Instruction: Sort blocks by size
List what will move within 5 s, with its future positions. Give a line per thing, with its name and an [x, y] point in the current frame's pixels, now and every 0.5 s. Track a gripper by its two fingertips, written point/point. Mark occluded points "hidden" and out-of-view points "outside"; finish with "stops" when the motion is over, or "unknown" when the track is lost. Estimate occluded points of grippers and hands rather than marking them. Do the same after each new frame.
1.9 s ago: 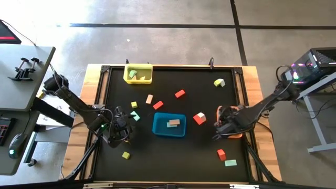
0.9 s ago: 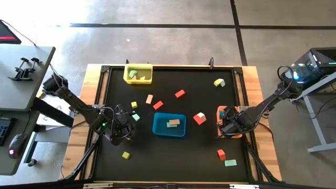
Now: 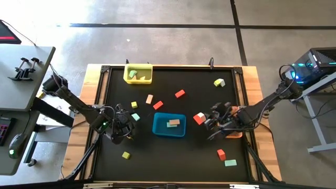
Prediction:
flat red block: [199, 119] [199, 119] [199, 119] hidden hidden [183, 120] [173, 126] [172, 128] [171, 134] stops
right gripper: [206, 122]/[213, 114] [196, 124]/[204, 117] [195, 123]/[202, 116] [195, 124]/[201, 118] [191, 124]/[195, 118] [184, 123]/[187, 118] [174, 130]/[176, 124] [172, 131]/[173, 124] [170, 130]/[171, 122] [188, 137]/[197, 128] [209, 153]/[218, 146]

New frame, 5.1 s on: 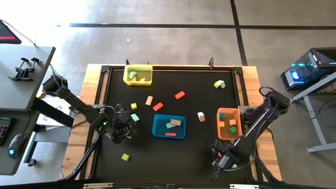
flat mint block: hidden hidden hidden hidden [230, 165] hidden hidden hidden [170, 121] [169, 124] [169, 129]
right gripper: [214, 156]/[222, 150] [220, 162]/[227, 155] [222, 163]/[228, 155] [225, 167]/[229, 157] [227, 170]/[229, 159] [227, 169]/[228, 161] [227, 167]/[228, 161] [203, 150]/[204, 142] [178, 132]/[179, 124] [168, 125]/[169, 118] [167, 127]/[168, 119]

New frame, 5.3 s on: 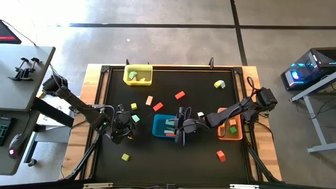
left gripper: [134, 113]/[132, 127] [134, 102]/[135, 112] [135, 92]/[138, 100] [140, 93]/[144, 98] [141, 93]/[144, 98] [139, 98]/[141, 104] [136, 104]/[137, 113] [135, 110]/[136, 119] [136, 111]/[138, 121] [136, 110]/[139, 119] [137, 110]/[140, 117]

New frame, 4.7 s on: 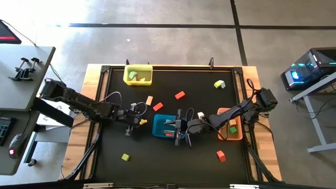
flat mint block: hidden hidden hidden hidden [140, 113] [141, 114] [143, 115] [148, 123] [153, 131] [156, 133] [159, 132]
left gripper: [136, 110]/[140, 118] [137, 110]/[141, 117] [138, 110]/[141, 116] [138, 110]/[142, 116] [138, 110]/[142, 116] [139, 111]/[142, 117] [140, 113]/[144, 119] [146, 120]/[148, 127] [152, 128]/[152, 135] [155, 130]/[155, 138] [157, 128]/[156, 136]
right gripper: [163, 131]/[164, 123] [164, 132]/[164, 124] [164, 132]/[164, 124] [164, 132]/[164, 124] [164, 132]/[164, 124] [164, 132]/[164, 124] [163, 133]/[164, 124] [160, 134]/[160, 124] [158, 136]/[158, 125] [155, 138]/[155, 128] [158, 135]/[160, 128]

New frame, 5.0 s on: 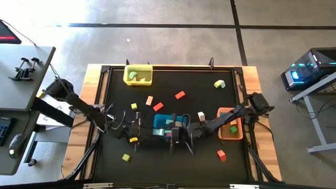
flat mint block: [159, 132] [162, 130] [166, 129] stops
thick tan block: [201, 117] [201, 117] [201, 117] [201, 117] hidden [201, 117] hidden [200, 115] [198, 114] [192, 117] [184, 121]
left gripper: [157, 128]/[156, 136] [154, 125]/[153, 136] [150, 123]/[149, 136] [149, 122]/[148, 136] [149, 122]/[148, 136] [149, 122]/[148, 136] [149, 122]/[148, 136] [149, 122]/[148, 136] [149, 122]/[148, 136] [150, 121]/[149, 136] [152, 120]/[150, 135]
right gripper: [158, 135]/[160, 128] [161, 134]/[163, 126] [164, 132]/[166, 124] [169, 132]/[172, 122] [179, 132]/[183, 121] [188, 119]/[192, 109] [194, 119]/[199, 109] [197, 119]/[203, 112] [196, 118]/[202, 112] [191, 121]/[195, 114] [183, 125]/[186, 118]

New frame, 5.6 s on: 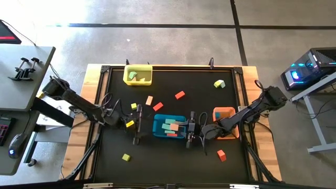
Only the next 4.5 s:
left gripper: [154, 119]/[152, 134] [155, 117]/[154, 132] [159, 117]/[158, 132] [163, 118]/[162, 133] [168, 119]/[167, 135] [171, 122]/[169, 137] [174, 125]/[171, 139] [174, 126]/[173, 138] stops

